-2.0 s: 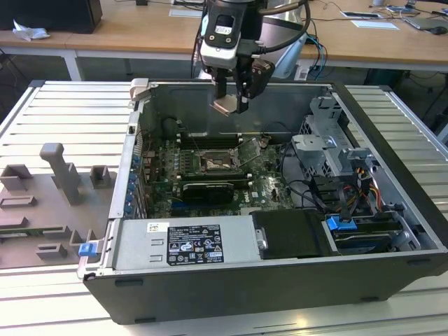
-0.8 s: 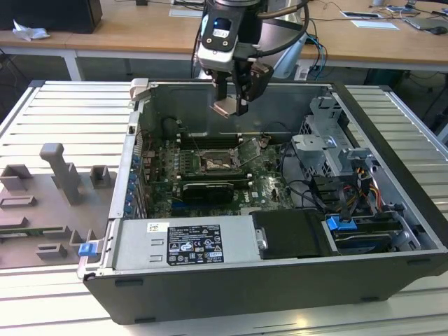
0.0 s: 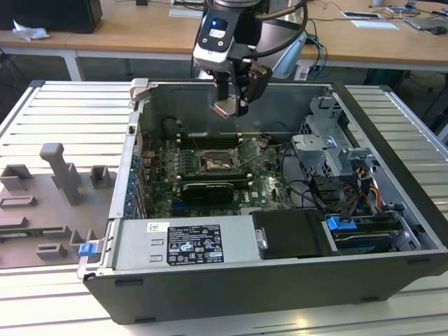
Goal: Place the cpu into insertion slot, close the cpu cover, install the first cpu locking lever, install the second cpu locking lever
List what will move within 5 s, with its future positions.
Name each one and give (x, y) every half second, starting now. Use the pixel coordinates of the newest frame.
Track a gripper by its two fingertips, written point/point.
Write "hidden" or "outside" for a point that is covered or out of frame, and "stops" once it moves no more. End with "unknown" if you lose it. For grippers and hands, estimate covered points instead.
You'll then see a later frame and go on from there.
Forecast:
silver square CPU: (227, 107) (227, 108) (227, 108) (227, 109) (227, 109) (227, 110) (226, 111) (224, 111) (222, 112) stops
gripper: (240, 117)/(224, 105) (240, 118)/(225, 105) (240, 119)/(225, 106) (239, 120)/(226, 106) (239, 120)/(227, 107) (239, 122)/(227, 107) (238, 123)/(228, 108) (234, 123)/(224, 109) (233, 125)/(224, 110) (232, 127)/(225, 112) (232, 129)/(225, 114)

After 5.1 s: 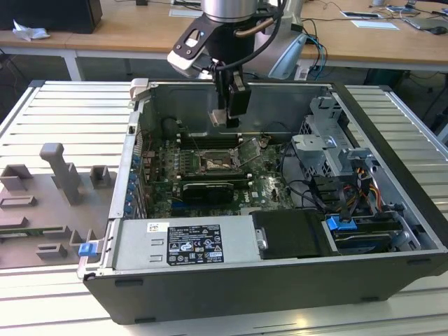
silver square CPU: (222, 116) (222, 118) (222, 119) (222, 119) (222, 120) (222, 121) (222, 122) (222, 123) (222, 124) (221, 126) (221, 129)
gripper: (232, 129)/(225, 114) (232, 130)/(225, 115) (232, 131)/(225, 116) (231, 132)/(225, 117) (231, 133)/(225, 118) (231, 134)/(224, 119) (231, 135)/(224, 119) (231, 136)/(224, 121) (231, 137)/(224, 122) (231, 138)/(224, 123) (230, 141)/(223, 126)

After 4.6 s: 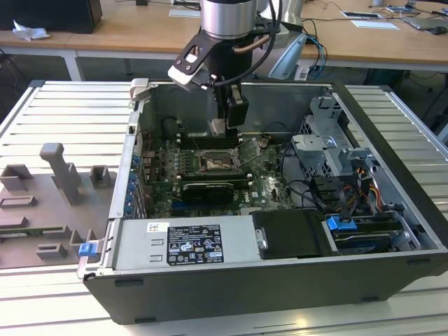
silver square CPU: (221, 126) (221, 130) (220, 133) (220, 136) (220, 138) (220, 139) (220, 141) (220, 142) (220, 144) (220, 146) (219, 148)
gripper: (231, 138)/(224, 123) (230, 142)/(223, 127) (228, 146)/(224, 131) (228, 149)/(225, 134) (227, 151)/(225, 135) (227, 152)/(225, 136) (227, 153)/(225, 138) (227, 155)/(225, 139) (227, 157)/(224, 141) (226, 159)/(224, 144) (226, 161)/(224, 145)

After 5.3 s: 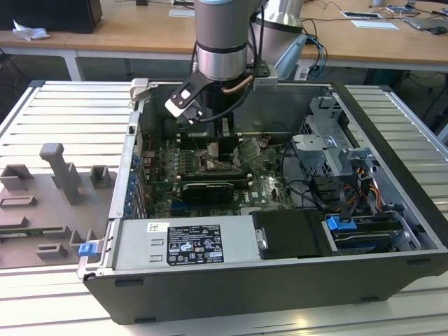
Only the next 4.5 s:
silver square CPU: (218, 150) (218, 151) (218, 153) (218, 155) (218, 156) (218, 157) stops
gripper: (225, 162)/(223, 147) (224, 162)/(222, 147) (224, 163)/(221, 148) (223, 166)/(221, 151) (223, 168)/(221, 154) stops

